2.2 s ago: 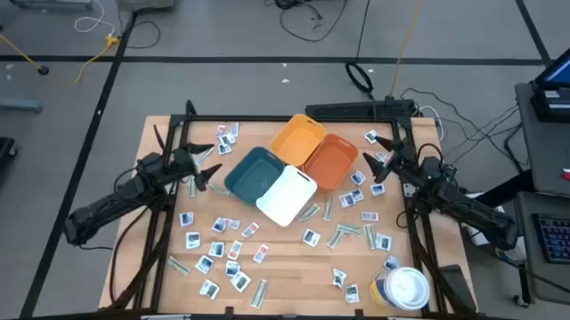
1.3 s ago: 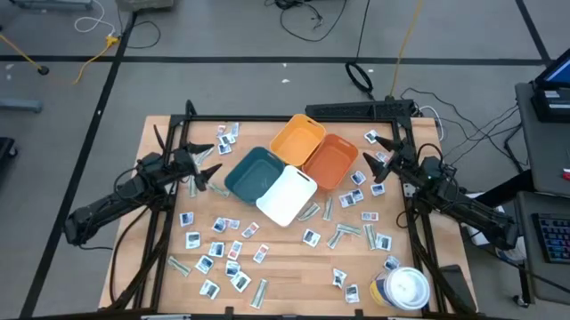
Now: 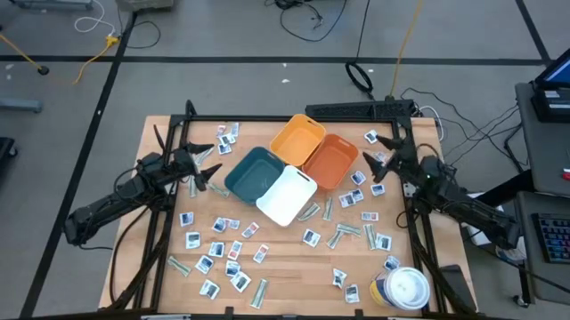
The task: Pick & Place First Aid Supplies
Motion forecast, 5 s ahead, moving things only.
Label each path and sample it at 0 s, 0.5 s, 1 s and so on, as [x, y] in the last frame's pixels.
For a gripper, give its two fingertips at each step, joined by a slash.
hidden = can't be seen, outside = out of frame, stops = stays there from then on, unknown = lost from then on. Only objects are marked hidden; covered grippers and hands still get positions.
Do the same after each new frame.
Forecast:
robot's right gripper: [369, 147]/[382, 132] [375, 127]/[392, 114] [367, 127]/[384, 116] [357, 155]/[372, 148] [368, 178]/[384, 168] [366, 191]/[378, 175] [355, 210]/[361, 188] [360, 225]/[364, 201] [354, 232]/[357, 209] [349, 236]/[353, 214] [347, 234]/[350, 219]

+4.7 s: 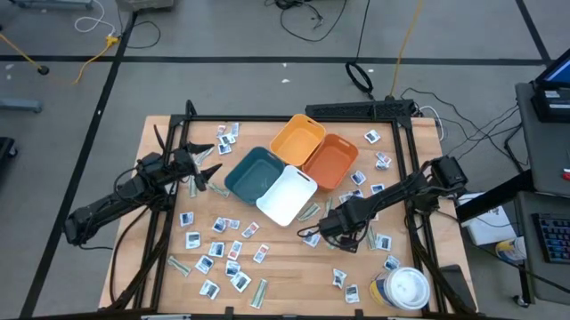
long wrapped adhesive bandage: hidden hidden hidden [356, 222] [354, 203] [343, 180] [335, 162] [333, 160] [332, 163] stops
robot's right gripper: [349, 236]/[353, 215] [346, 231]/[347, 222] [351, 228]/[351, 227] [364, 212]/[364, 212] [357, 196]/[357, 196] [343, 174]/[343, 174] [336, 153]/[336, 153] [330, 154]/[330, 154] [331, 160]/[332, 157] [326, 154]/[335, 146] [338, 154]/[349, 151]

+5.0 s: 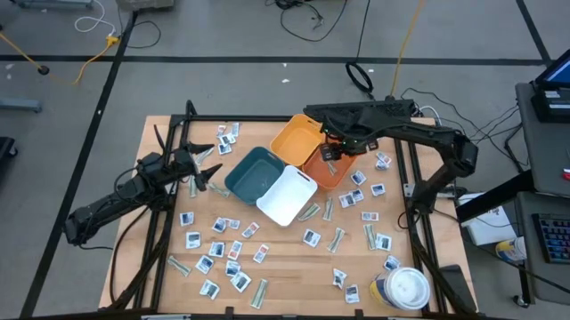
long wrapped adhesive bandage: [370, 236] [370, 236] [370, 236] [370, 236] [370, 236] [372, 236] [372, 232] [372, 212] [361, 184] [342, 164] [333, 158]
robot's right gripper: [338, 154]/[349, 151] [345, 179]/[357, 176] [360, 205]/[372, 202] [367, 222]/[378, 218] [364, 232]/[375, 228] [364, 235]/[370, 233] [366, 230]/[366, 230] [370, 206]/[370, 206] [357, 179]/[357, 179] [339, 156]/[339, 156] [328, 152]/[328, 152]

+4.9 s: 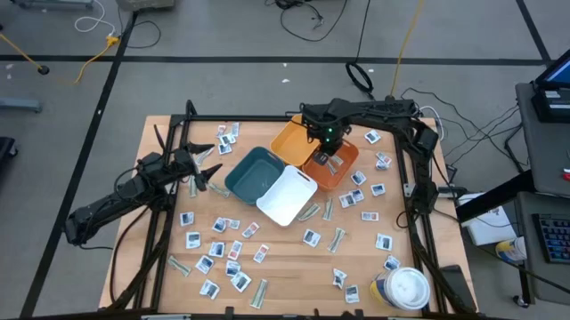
robot's right gripper: [331, 152]/[331, 152] [328, 159]/[329, 158] [326, 159]/[333, 151] [332, 163]/[338, 155] [330, 189]/[330, 178] [335, 214]/[329, 202] [340, 230]/[330, 221] [341, 239]/[331, 230] [338, 241]/[329, 234] [335, 237]/[334, 237] [333, 229]/[333, 228]

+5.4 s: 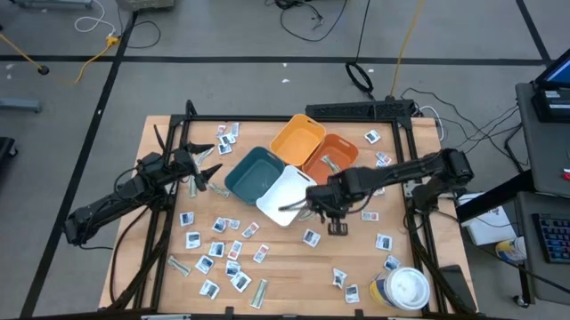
long wrapped adhesive bandage: hidden [321, 190] [326, 165] [329, 154] [327, 163] [325, 166] [324, 169] [324, 169] [324, 169] hidden [324, 169]
robot's right gripper: [330, 211]/[330, 211] [327, 192]/[327, 192] [332, 162]/[332, 162] [332, 155]/[332, 155] [325, 163]/[325, 163] [323, 167]/[328, 162] [326, 167]/[333, 158] [332, 175]/[340, 168] [326, 188]/[337, 183] [328, 198]/[339, 193] [321, 209]/[332, 204]

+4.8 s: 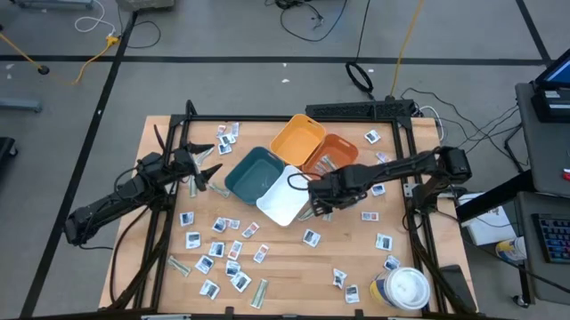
long wrapped adhesive bandage: [328, 209] hidden hidden hidden [329, 201] [329, 180] [329, 160] [326, 151] [322, 157] [322, 160] [322, 162]
robot's right gripper: [327, 205]/[338, 201] [322, 212]/[333, 207] [322, 212]/[330, 209] [332, 216]/[333, 216] [338, 205]/[338, 205] [335, 200]/[335, 200] [337, 169]/[337, 169] [337, 157]/[337, 157] [328, 166]/[329, 165] [327, 170]/[332, 162] [330, 170]/[335, 160]

